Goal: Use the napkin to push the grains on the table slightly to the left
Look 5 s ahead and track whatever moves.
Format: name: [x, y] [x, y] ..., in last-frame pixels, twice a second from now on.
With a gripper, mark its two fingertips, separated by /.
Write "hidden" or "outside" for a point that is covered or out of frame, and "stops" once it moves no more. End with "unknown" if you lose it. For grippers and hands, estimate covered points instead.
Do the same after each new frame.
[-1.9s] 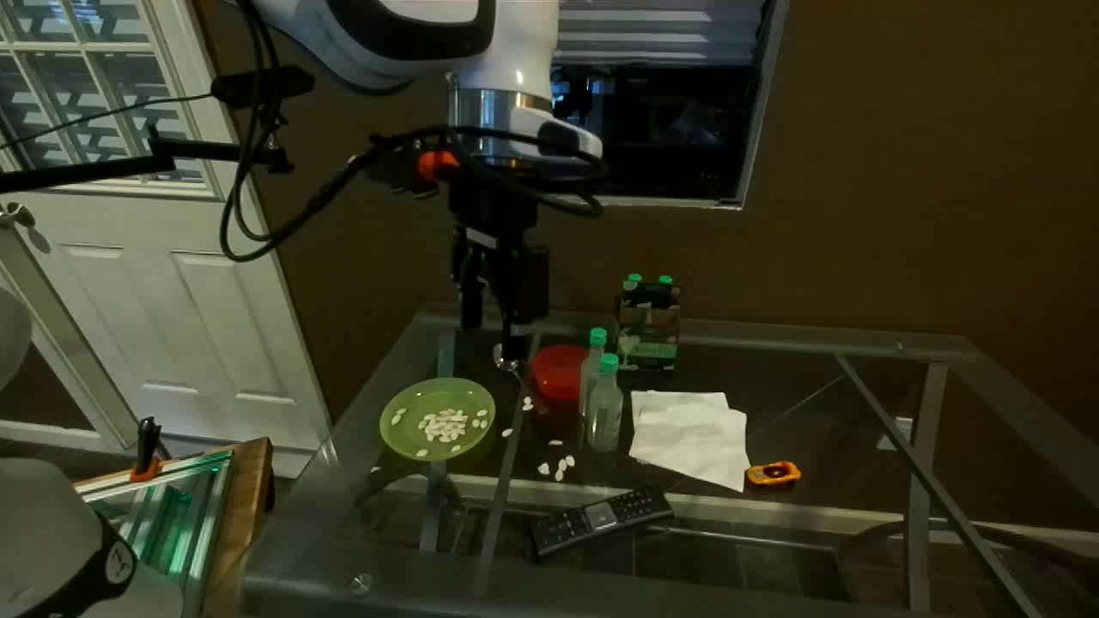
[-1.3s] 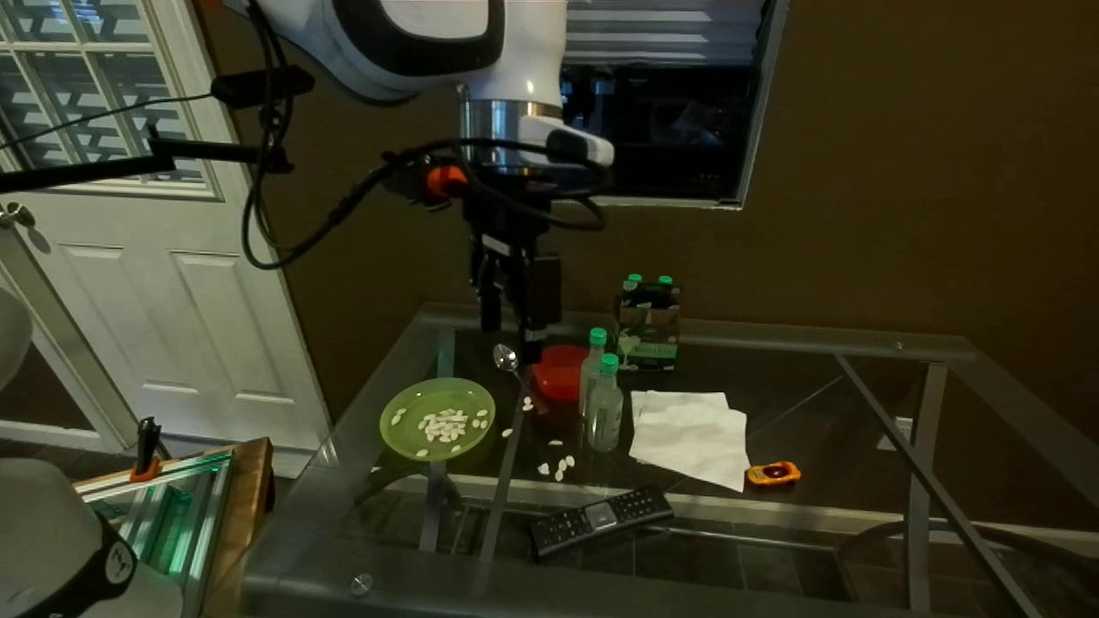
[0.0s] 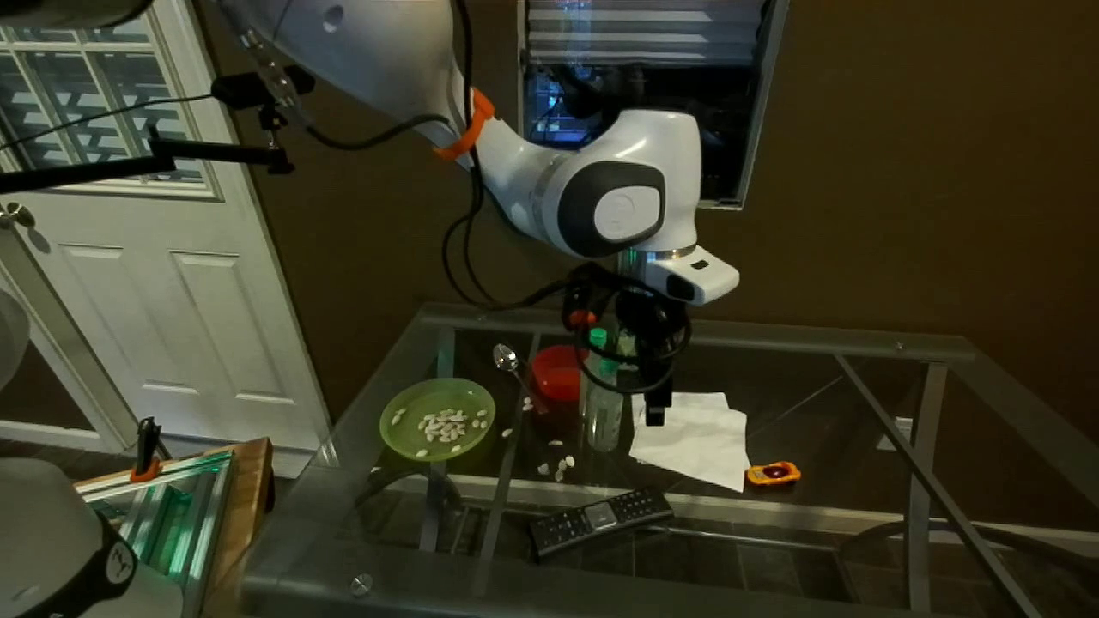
white paper napkin: [689, 436] [689, 436] [689, 436] [689, 436] [689, 436] [689, 436] [689, 436] [689, 436] [691, 431] [696, 424] [700, 416]
gripper: [656, 423]/[649, 384] [660, 431]/[656, 391] [674, 443]/[679, 403] [685, 452]/[690, 415] [690, 456]/[695, 422] [690, 457]/[694, 428] [687, 447]/[691, 420] [695, 441]/[702, 417] [691, 458]/[699, 435] [700, 437]/[701, 434] [706, 412]/[707, 408]

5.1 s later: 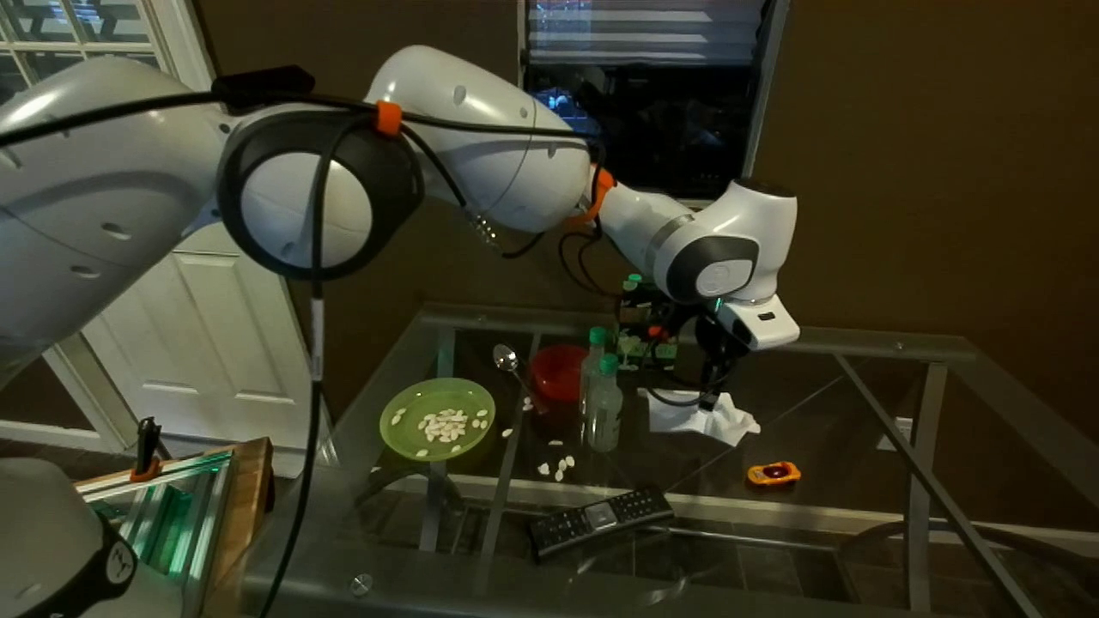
white paper napkin: [701, 415] [687, 415] [674, 414] [635, 413] [588, 409] [591, 418] [565, 446] [546, 473] [553, 496] [549, 490] [553, 485]
gripper: [707, 409]/[708, 407] [721, 383]/[721, 383] [729, 385]/[729, 385] [652, 395]/[652, 394] [608, 396]/[608, 395] [615, 400]/[616, 399] [583, 428]/[583, 427] [560, 459]/[560, 458] [567, 484]/[567, 483] stops

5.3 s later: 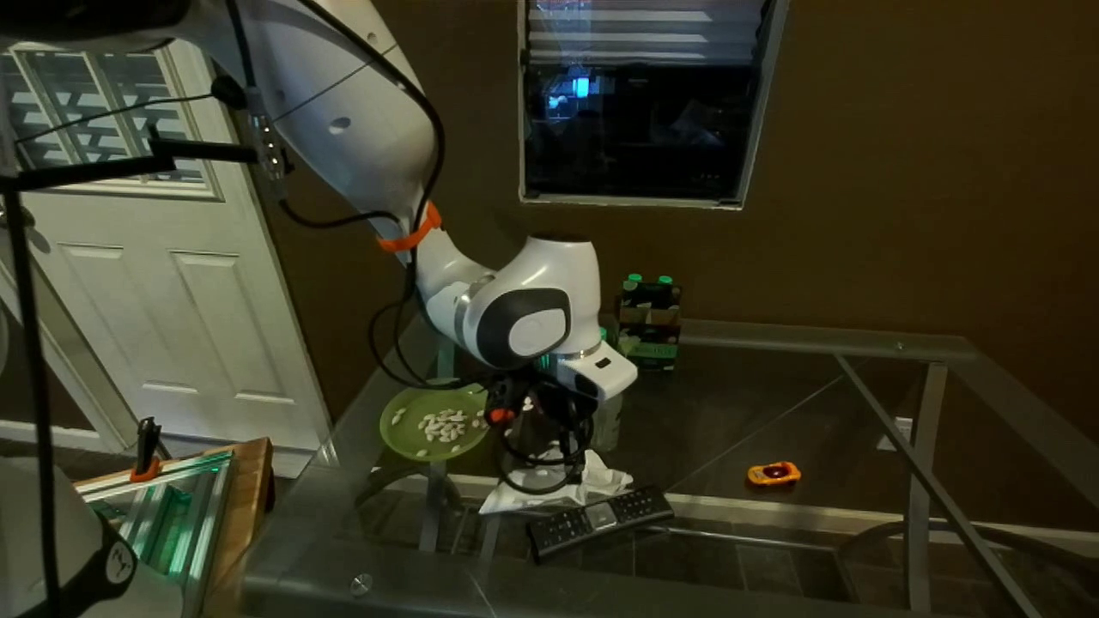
white paper napkin: [556, 482] [557, 472] [541, 448] [528, 431] [521, 427] [516, 416] [510, 399] [506, 390] [502, 381] [503, 365] [511, 340]
green plate with grains: [436, 419] [436, 419] [436, 419] [435, 418] [432, 417] [429, 415] [422, 410] stops
red bowl: hidden hidden hidden [561, 373] [561, 373] [561, 371] [560, 365] [561, 357] [563, 349] [564, 343] [564, 340]
gripper: [575, 480]/[575, 479] [578, 467]/[578, 466] [564, 445]/[563, 444] [541, 426]/[541, 425] [542, 426]/[541, 425] [535, 410]/[534, 409] [529, 393]/[529, 392] [521, 381]/[521, 380] [511, 374]/[511, 373] [512, 361]/[512, 361] [522, 329]/[522, 328]

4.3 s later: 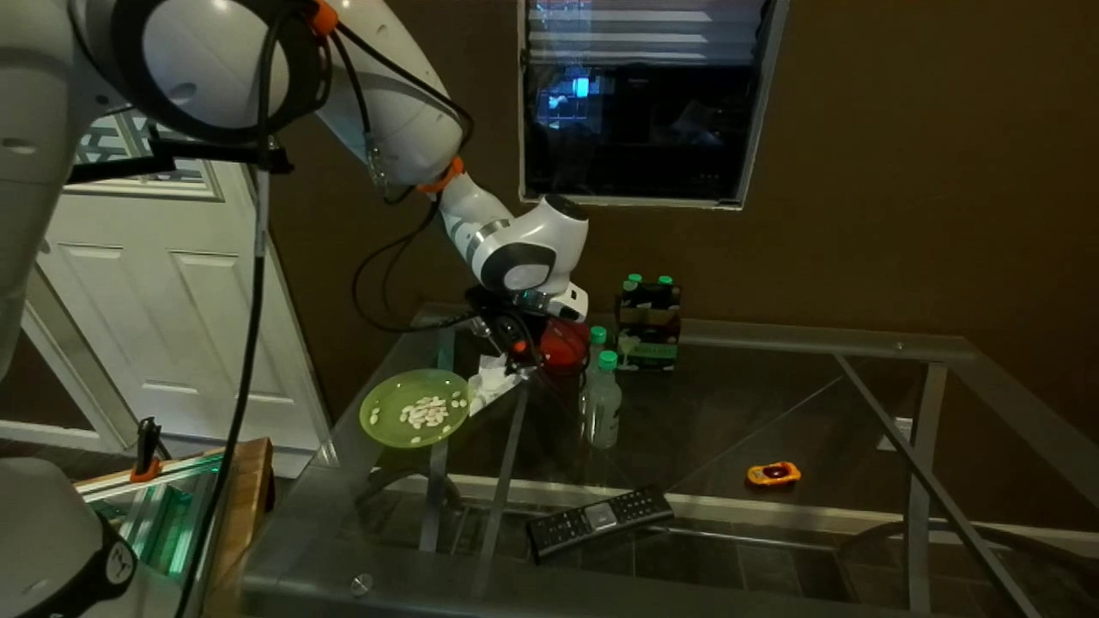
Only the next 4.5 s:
white paper napkin: [500, 376] [508, 352] [515, 327] [537, 308] [555, 310] [616, 309] [689, 348] [697, 405] [695, 463] [695, 486]
gripper: [511, 372]/[510, 371] [518, 344]/[517, 344] [525, 308]/[525, 308] [559, 276]/[558, 276] [558, 283]/[558, 282] [629, 280]/[629, 279] [705, 315]/[705, 314] [711, 396]/[711, 395] [696, 412]/[697, 389] [635, 336]/[632, 305]

